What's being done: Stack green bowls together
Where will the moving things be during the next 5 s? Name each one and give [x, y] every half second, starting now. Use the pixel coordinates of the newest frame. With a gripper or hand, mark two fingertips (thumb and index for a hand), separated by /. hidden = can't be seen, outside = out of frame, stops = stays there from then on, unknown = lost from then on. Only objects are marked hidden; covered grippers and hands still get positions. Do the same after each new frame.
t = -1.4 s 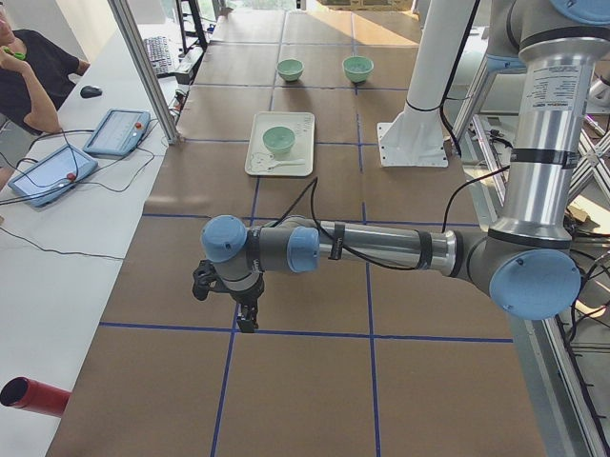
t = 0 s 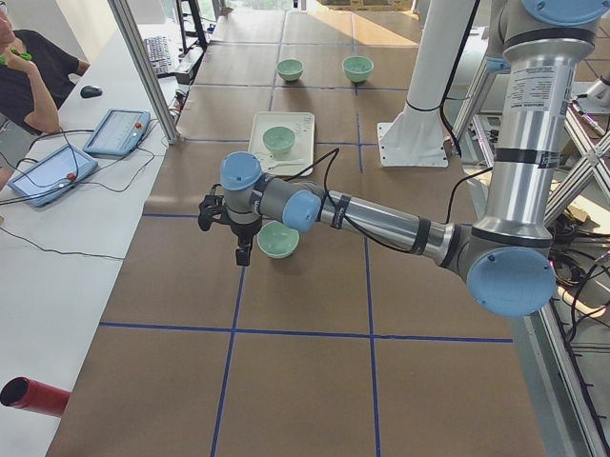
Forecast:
light green bowl: [278, 241] [278, 241] [278, 241] [278, 241] [278, 233] [278, 226] [264, 191] [262, 171] [265, 157] [268, 144] [272, 139]
person's hand: [13, 50]/[9, 48] [10, 51]/[6, 48] [8, 51]/[4, 48] [5, 51]/[1, 49] [22, 52]/[25, 54] [39, 53]/[48, 59] [40, 53]/[52, 59] [33, 52]/[40, 56] [23, 52]/[24, 52] [13, 51]/[9, 49] [11, 52]/[6, 49]
robot's left gripper: [246, 264]/[252, 235] [265, 257]/[268, 230] [279, 262]/[280, 237] [279, 269]/[279, 246] [279, 261]/[279, 255] [281, 245]/[281, 244] [268, 205]/[268, 204] [262, 185]/[261, 184] [261, 175]/[261, 174] [273, 156]/[273, 155] [282, 144]/[282, 143]
robot's right gripper: [297, 8]/[297, 3] [296, 9]/[295, 3] [295, 9]/[294, 3] [294, 8]/[293, 2] [291, 17]/[292, 12] [289, 35]/[291, 30] [291, 58]/[293, 51] [295, 68]/[296, 61] [296, 68]/[296, 67] [292, 62]/[293, 62] [287, 58]/[287, 58]

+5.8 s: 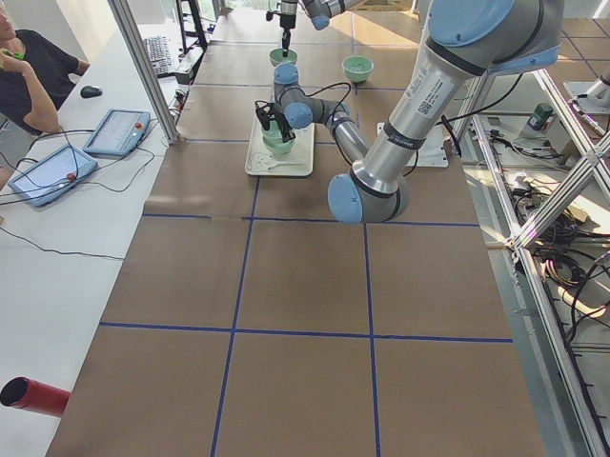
light green bowl: [283, 59] [283, 59] [282, 60] [279, 76] [277, 91] [277, 104] [280, 114] [281, 121] [280, 125] [278, 129] [277, 130]
robot's left gripper: [285, 143]/[285, 142] [284, 143]/[284, 142] [285, 146]/[278, 131] [277, 151]/[271, 133] [264, 167]/[262, 147] [258, 187]/[259, 166] [254, 197]/[256, 176] stops
robot's right gripper: [286, 57]/[286, 57] [286, 57]/[286, 57] [285, 57]/[285, 57] [276, 63]/[276, 63] [274, 85]/[275, 85] [279, 105]/[280, 105] [283, 114]/[283, 114] [283, 119]/[283, 119] [281, 119]/[282, 119] [279, 120]/[281, 117] [277, 117]/[282, 109]

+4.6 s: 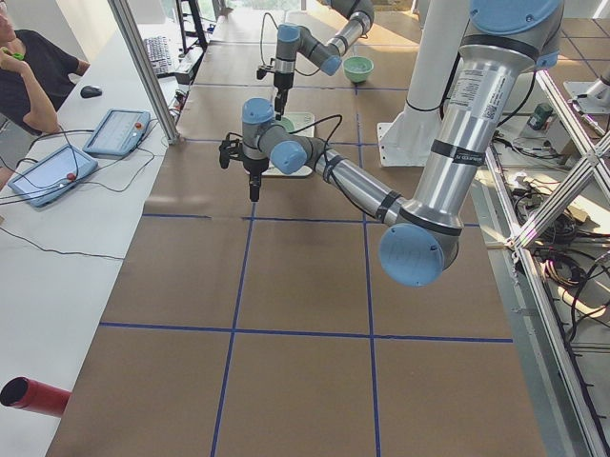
robot's left gripper: [254, 201]/[257, 179] [254, 201]/[256, 180] [252, 212]/[255, 189] [250, 256]/[259, 231] [252, 303]/[264, 273] [265, 320]/[275, 288] [268, 323]/[278, 290] [269, 324]/[278, 292] [269, 325]/[278, 293] [270, 324]/[276, 292] [270, 322]/[273, 290]
robot's right gripper: [279, 120]/[281, 116] [277, 113]/[282, 105] [287, 83]/[289, 75] [293, 50]/[291, 43] [297, 27]/[293, 20] [301, 20]/[299, 13] [303, 12]/[302, 6] [301, 4]/outside stops

